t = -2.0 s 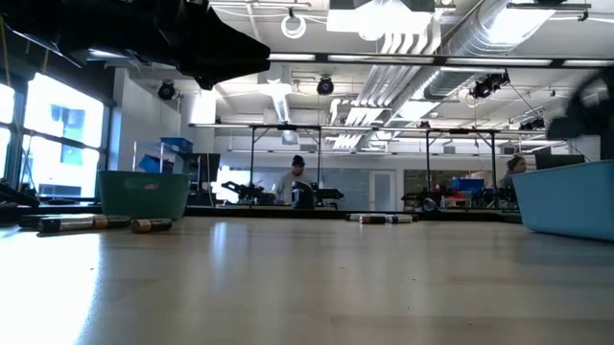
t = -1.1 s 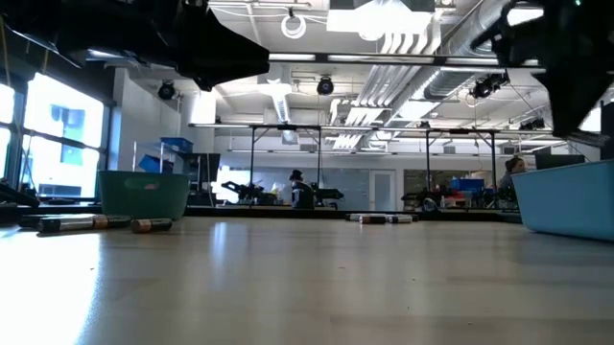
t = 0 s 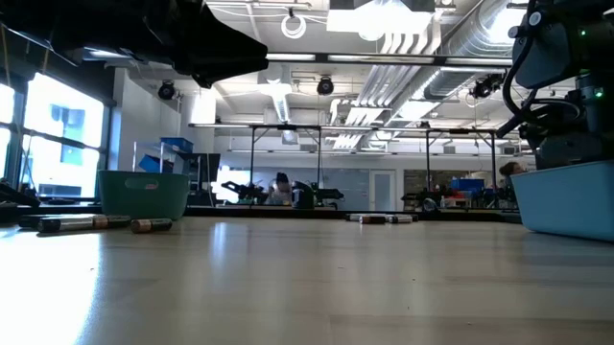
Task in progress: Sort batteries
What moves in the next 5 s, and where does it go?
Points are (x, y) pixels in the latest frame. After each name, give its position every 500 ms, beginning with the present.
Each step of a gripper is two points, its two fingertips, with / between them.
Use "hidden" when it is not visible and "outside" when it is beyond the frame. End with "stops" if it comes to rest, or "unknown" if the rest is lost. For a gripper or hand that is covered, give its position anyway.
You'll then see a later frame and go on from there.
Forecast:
robot's right gripper: outside outside (597, 168)/(605, 165) (601, 85)/(603, 92) outside outside outside outside outside outside outside

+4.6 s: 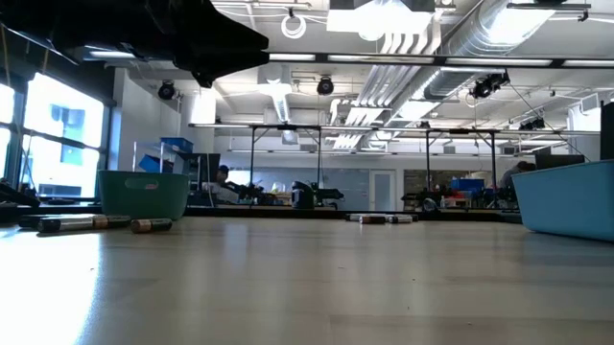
cylindrical battery: hidden hidden hidden hidden hidden hidden hidden hidden (293, 21) (258, 58) (203, 112)
robot's left gripper: (270, 57)/(269, 44) (270, 56)/(269, 43) (270, 54)/(269, 40) (271, 0)/outside outside (312, 2)/outside outside outside (312, 15)/(310, 11) (268, 95)/(269, 94) (192, 117)/(194, 117)
robot's right gripper: outside outside (574, 36)/(569, 38) outside outside outside outside outside outside outside outside

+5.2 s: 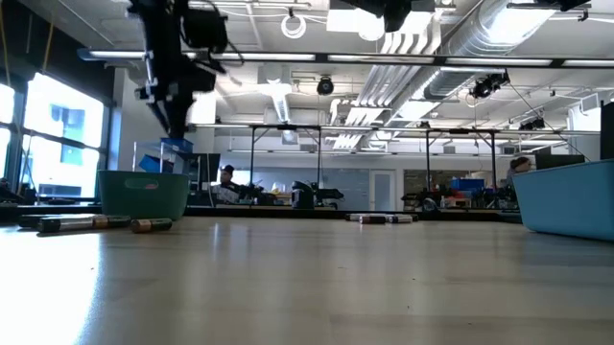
robot's left gripper: (174, 143)/(176, 144) (143, 188)/(145, 189) (134, 211)/(136, 212) (143, 209)/(147, 211) (155, 181)/(162, 183) (174, 113)/(182, 112) (215, 59)/(217, 48) (212, 27)/(209, 13) (214, 36)/(209, 24) stops

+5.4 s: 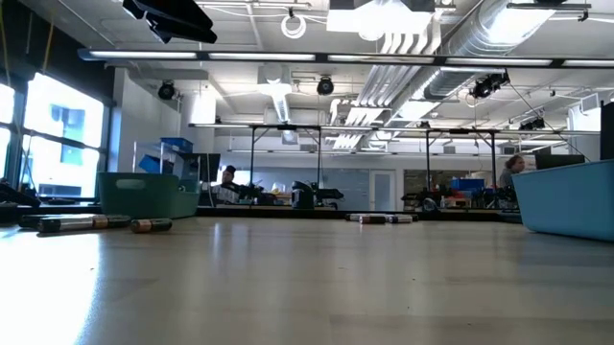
robot's left gripper: (217, 38)/(212, 27) (217, 38)/(212, 26) (216, 38)/(212, 25) (236, 29)/(233, 14) outside outside outside outside outside (345, 78)/(347, 75) (329, 103)/(331, 101)
robot's right gripper: outside outside outside (589, 28)/(587, 33) outside outside outside outside outside outside (446, 78)/(452, 75)

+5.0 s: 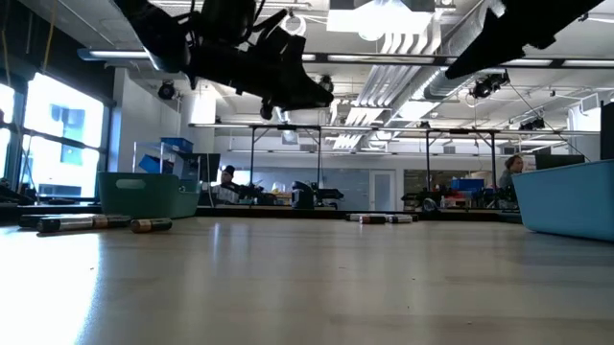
cylindrical battery: (322, 90) (313, 80) (310, 92) (319, 77) (328, 61) (359, 62) (422, 89) (485, 115) (531, 136) (578, 156) hidden
robot's left gripper: (329, 103)/(331, 101) (319, 94)/(320, 92) (318, 103)/(319, 102) (334, 91)/(335, 89) (344, 71)/(344, 69) (345, 66)/(346, 63) (344, 71)/(346, 63) (341, 84)/(344, 75) (340, 87)/(343, 79) stops
robot's right gripper: (446, 78)/(452, 75) (408, 119)/(414, 117) (333, 106)/(335, 114) (327, 33)/(319, 51) (310, 22)/(310, 33) (320, 32)/(322, 40) (331, 47)/(331, 48) (470, 113)/(470, 114) (590, 162)/(591, 161) (559, 161)/(562, 161) (577, 183)/(580, 183)

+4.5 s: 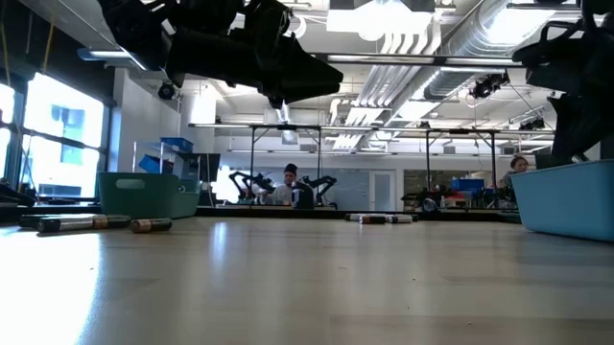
blue plastic basket: (578, 199) (571, 200) (564, 200) (564, 200) (562, 200) (560, 200) stops
robot's right gripper: (559, 161)/(562, 161) (577, 183)/(580, 183) (537, 187)/(540, 187) (553, 204)/(556, 203) (561, 220)/(565, 218) (556, 219)/(562, 216) (556, 196)/(567, 190) outside outside outside outside

